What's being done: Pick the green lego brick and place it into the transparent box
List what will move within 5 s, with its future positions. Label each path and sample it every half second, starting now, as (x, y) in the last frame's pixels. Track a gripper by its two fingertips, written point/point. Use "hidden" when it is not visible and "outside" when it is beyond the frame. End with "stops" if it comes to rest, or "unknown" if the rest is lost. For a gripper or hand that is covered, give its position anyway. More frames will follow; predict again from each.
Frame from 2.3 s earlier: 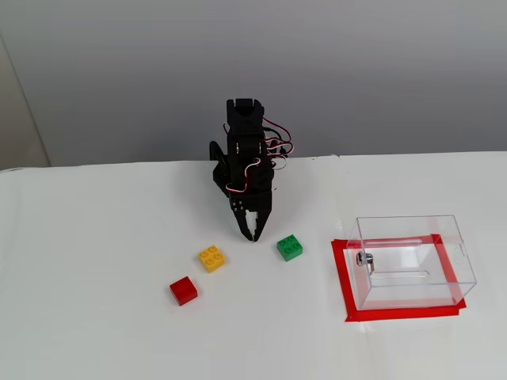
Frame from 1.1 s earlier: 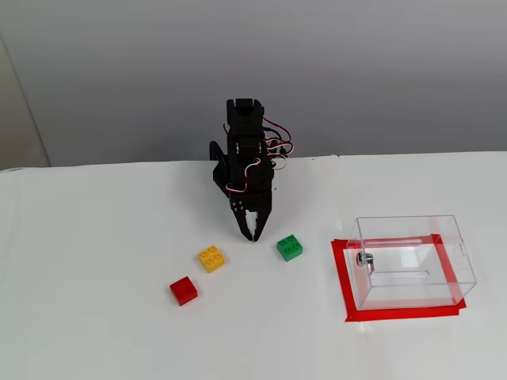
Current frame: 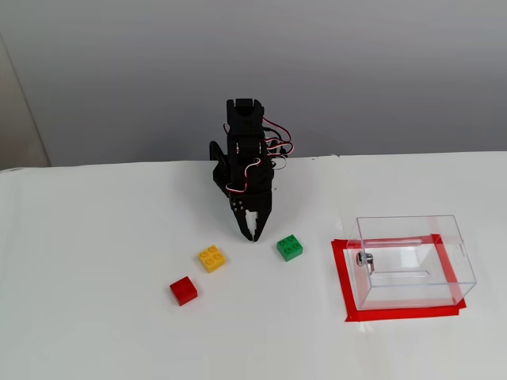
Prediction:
black robot gripper: (251, 240)/(256, 241) (251, 240)/(256, 241) (251, 240)/(256, 241) (250, 235)/(254, 236) (252, 231)/(257, 232) (269, 227)/(274, 227) (287, 223)/(292, 223) (290, 226)/(295, 225) (297, 231)/(302, 229) (278, 238)/(303, 228) (260, 244)/(299, 229)

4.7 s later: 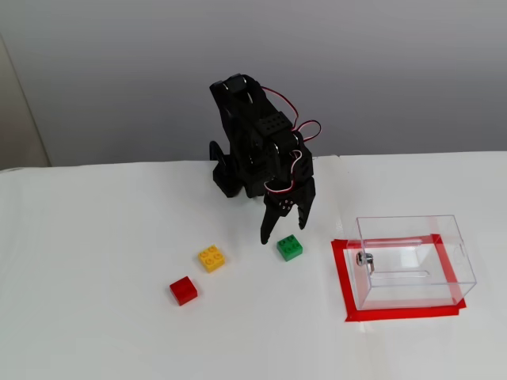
green lego brick: (289, 248) (289, 248) (289, 248) (289, 248) (289, 248) (294, 247) (301, 245) (308, 242) (321, 232) (336, 222) (373, 217)
black robot gripper: (264, 243)/(302, 229) (257, 244)/(297, 229) (263, 251)/(302, 234) (264, 254)/(302, 237) (265, 258)/(302, 241) (274, 257)/(306, 242) (285, 255)/(310, 241) (296, 252)/(316, 238) (309, 243)/(329, 227) (325, 235)/(345, 215) (364, 231)/(379, 210)

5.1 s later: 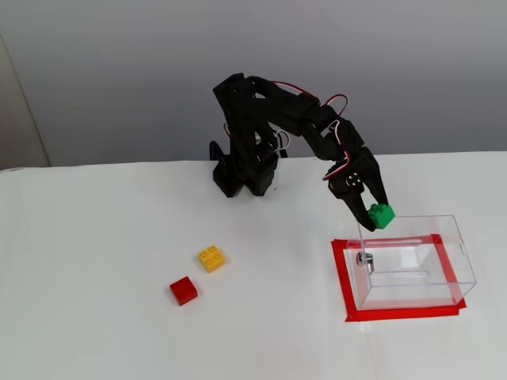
green lego brick: (381, 216) (404, 229) (414, 242) (403, 262) (415, 257) stops
black robot gripper: (372, 230)/(387, 209) (395, 242)/(407, 220) (406, 256)/(417, 234) (403, 261)/(419, 236) (406, 256)/(419, 236) (398, 236)/(402, 232) (353, 229)/(358, 227) (307, 232)/(312, 231) (263, 237)/(269, 237) (261, 249)/(267, 249) (258, 255)/(264, 256)

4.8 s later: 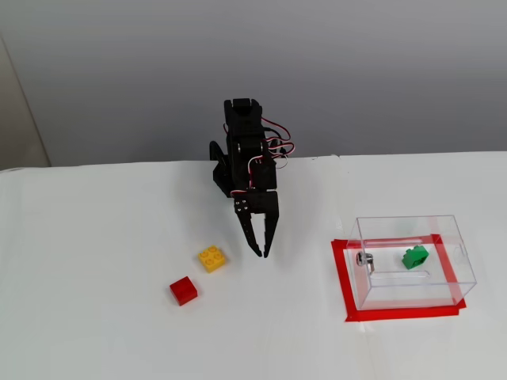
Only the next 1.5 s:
black robot gripper: (261, 256)/(266, 256) (255, 254)/(261, 255) (253, 245)/(258, 246) (253, 241)/(257, 242)

